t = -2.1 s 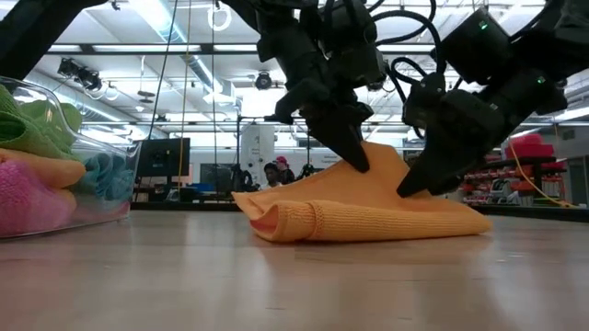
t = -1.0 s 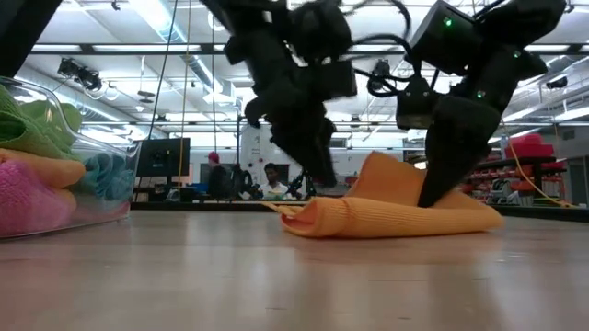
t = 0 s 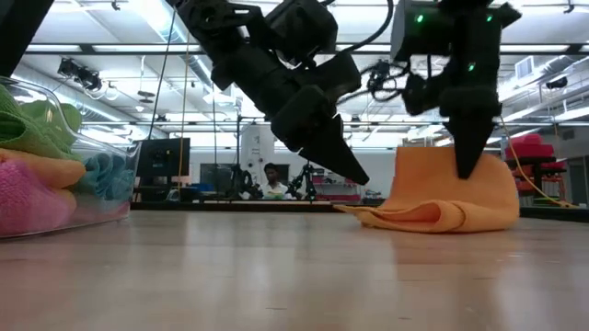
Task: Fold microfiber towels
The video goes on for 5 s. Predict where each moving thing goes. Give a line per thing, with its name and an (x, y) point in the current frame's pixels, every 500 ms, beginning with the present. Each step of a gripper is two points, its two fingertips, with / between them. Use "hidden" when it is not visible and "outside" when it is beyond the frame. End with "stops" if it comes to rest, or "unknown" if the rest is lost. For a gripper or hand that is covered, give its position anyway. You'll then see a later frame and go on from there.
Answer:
orange microfiber towel: (444, 193) (423, 194) (414, 195) (405, 194) (391, 195) (388, 195) (391, 194) (391, 201) (392, 207) stops
robot's left gripper: (367, 179)/(367, 179) (359, 186)/(359, 186) (334, 210)/(333, 210) (346, 232)/(345, 232) stops
robot's right gripper: (465, 175)/(465, 175) (433, 180)/(433, 180) (424, 188)/(424, 188) (407, 180)/(407, 181) (388, 192)/(388, 193) (378, 190)/(383, 197) (376, 157)/(382, 169) (387, 149)/(393, 161) (447, 127)/(449, 132) (398, 152)/(392, 156) (386, 182)/(377, 186)

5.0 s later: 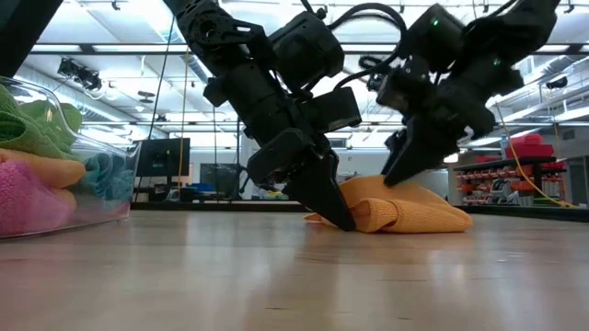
orange microfiber towel: (392, 207) (392, 207) (406, 197) (431, 207) (436, 211) (436, 211) (438, 213) (438, 212) (442, 207) (446, 205) (443, 211)
robot's left gripper: (346, 233)/(345, 233) (345, 233)/(345, 234) (345, 233)/(344, 234) (345, 233)/(344, 234) (345, 212)/(345, 212) (396, 165)/(396, 165) (386, 216)/(386, 216) (383, 219)/(383, 219) (383, 219)/(383, 219) (384, 219)/(384, 219) (381, 225)/(381, 225)
robot's right gripper: (386, 182)/(377, 186) (402, 197)/(400, 198) (428, 171)/(428, 171) (502, 192)/(501, 193) (494, 192)/(494, 194) (495, 180)/(495, 185) (412, 172)/(407, 170) (407, 209)/(402, 202) (412, 172)/(412, 171) (439, 196)/(439, 195) (446, 184)/(448, 181)

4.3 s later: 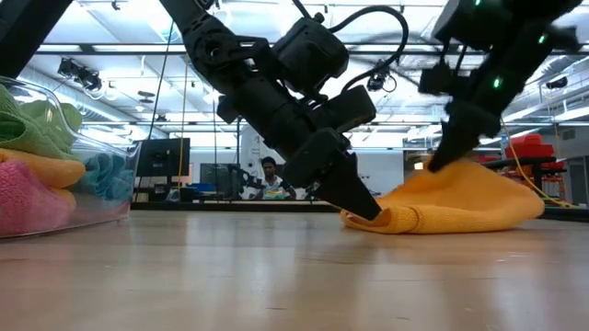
orange microfiber towel: (447, 202) (444, 208) (442, 214) (440, 218) (440, 218) (442, 218) (446, 217) (385, 211) (332, 176) (359, 173) (403, 180)
robot's left gripper: (383, 219)/(384, 219) (384, 220)/(384, 220) (377, 222)/(377, 223) (369, 183)/(368, 184) (363, 192)/(339, 217) (362, 203)/(344, 223) (366, 224)/(359, 233) (326, 227)/(325, 227) (255, 158)/(253, 158) (292, 136)/(290, 135) (348, 137)/(346, 136)
robot's right gripper: (430, 169)/(430, 168) (454, 200)/(455, 195) (426, 159)/(425, 163) (418, 149)/(414, 154) (432, 143)/(426, 148) (430, 143)/(425, 147) (427, 139)/(423, 144) (436, 147)/(430, 152) (400, 155)/(400, 158) (388, 207)/(388, 206) (387, 231)/(384, 226)

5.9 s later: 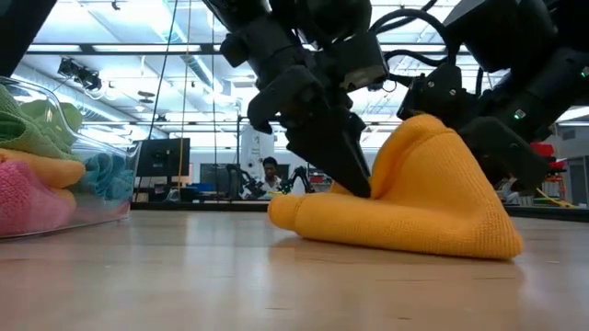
orange microfiber towel: (414, 202) (418, 203) (418, 203) (415, 209) (413, 214) stops
robot's left gripper: (373, 191)/(368, 192) (375, 189)/(367, 192) (368, 127)/(357, 121) (337, 147)/(328, 142) (341, 163)/(332, 160) (372, 185)/(366, 184) (353, 202)/(346, 202) (338, 188)/(328, 187) (288, 197)/(280, 195) (307, 186)/(301, 183) (390, 156)/(383, 156)
robot's right gripper: (398, 232)/(394, 228) (424, 205)/(418, 204) (459, 95)/(440, 109) (393, 102)/(378, 107) (441, 169)/(431, 163) (470, 221)/(461, 214) (463, 169)/(454, 169) (389, 164)/(384, 160) (386, 202)/(380, 191) (487, 152)/(460, 146) (496, 153)/(476, 153)

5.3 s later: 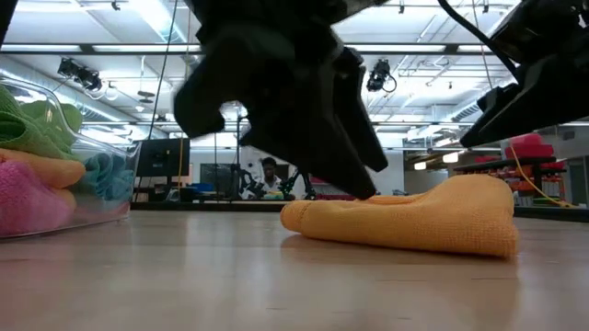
orange microfiber towel: (412, 219) (412, 219) (412, 219) (407, 215) (389, 214) (368, 214) (352, 214) (311, 213) (303, 211) (303, 211) (304, 216)
robot's left gripper: (385, 166)/(372, 191) (376, 201)/(360, 243) (370, 199)/(352, 238) (356, 213)/(349, 228) (315, 228)/(300, 241) (303, 188)/(277, 204) (287, 168)/(264, 178) (268, 147)/(244, 153) (280, 185)/(242, 210) (277, 149)/(252, 184) (298, 207)/(271, 251)
robot's right gripper: (478, 139)/(461, 145) (471, 130)/(455, 139) (468, 125)/(453, 135) (473, 88)/(452, 106) (409, 127)/(397, 136) (430, 157)/(418, 156) (451, 215)/(439, 206) (402, 250)/(387, 242) (424, 195)/(398, 186) (437, 175)/(420, 169) (430, 162)/(414, 159)

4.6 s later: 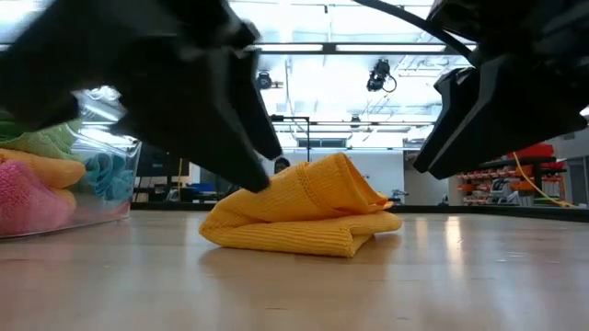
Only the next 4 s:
orange microfiber towel: (303, 211) (305, 217) (312, 216) (327, 205) (343, 192) (366, 194) (388, 193) (410, 194) (431, 195)
robot's left gripper: (276, 152)/(261, 183) (304, 207)/(278, 254) (307, 217)/(294, 245) (303, 241)/(299, 245) (330, 196)/(326, 198) (362, 190)/(359, 190) (370, 160)/(364, 163) (407, 146)/(400, 152) (415, 150)/(408, 158)
robot's right gripper: (434, 174)/(419, 168) (431, 158)/(414, 156) (423, 146)/(407, 146) (383, 136)/(376, 131) (384, 173)/(376, 173) (383, 251)/(375, 240) (411, 235)/(394, 225) (410, 228)/(394, 220) (434, 222)/(411, 213)

